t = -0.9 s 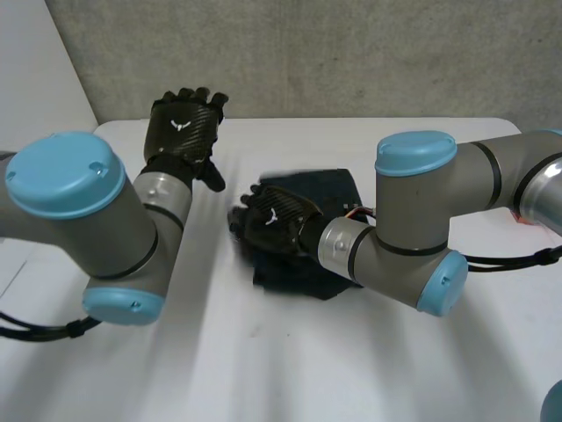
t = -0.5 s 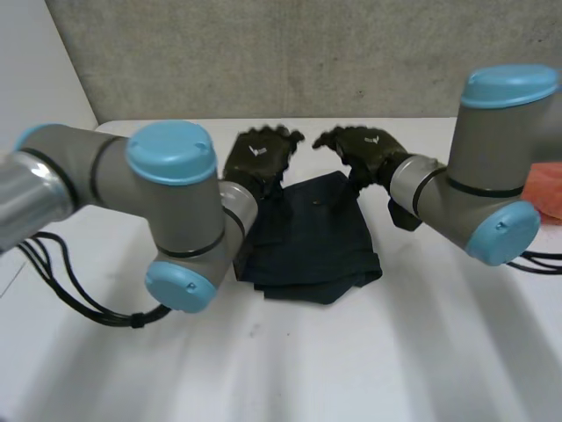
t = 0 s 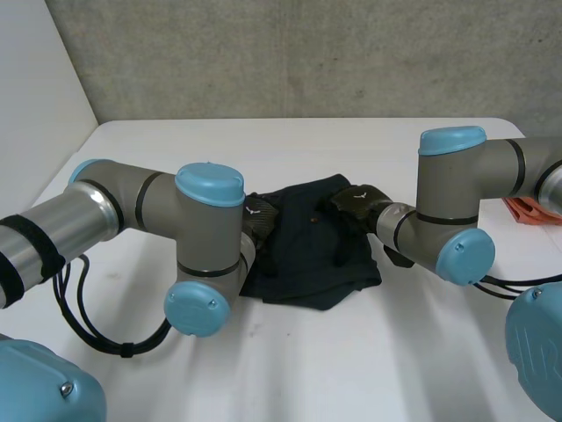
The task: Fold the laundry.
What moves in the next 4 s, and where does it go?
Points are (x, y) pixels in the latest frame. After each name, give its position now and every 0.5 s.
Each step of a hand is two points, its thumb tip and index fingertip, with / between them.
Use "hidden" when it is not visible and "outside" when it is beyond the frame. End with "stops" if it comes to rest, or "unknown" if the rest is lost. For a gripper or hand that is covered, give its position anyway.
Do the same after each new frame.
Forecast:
dark folded garment: (307, 243) (306, 241) (306, 241) (305, 239) (362, 201) (460, 140) (521, 149) (533, 162) (536, 164)
left robot hand: (270, 273)/(286, 209) (276, 214)/(300, 128) (295, 214)/(326, 116) (301, 215)/(335, 113) (299, 217)/(333, 116) (296, 220)/(330, 120) (293, 224)/(327, 127) (291, 219)/(324, 120) (286, 204)/(319, 98)
right robot hand: (339, 262)/(318, 207) (378, 226)/(356, 155) (351, 282)/(325, 214) (336, 291)/(311, 230) (389, 236)/(369, 187) (482, 160)/(469, 124) outside outside outside

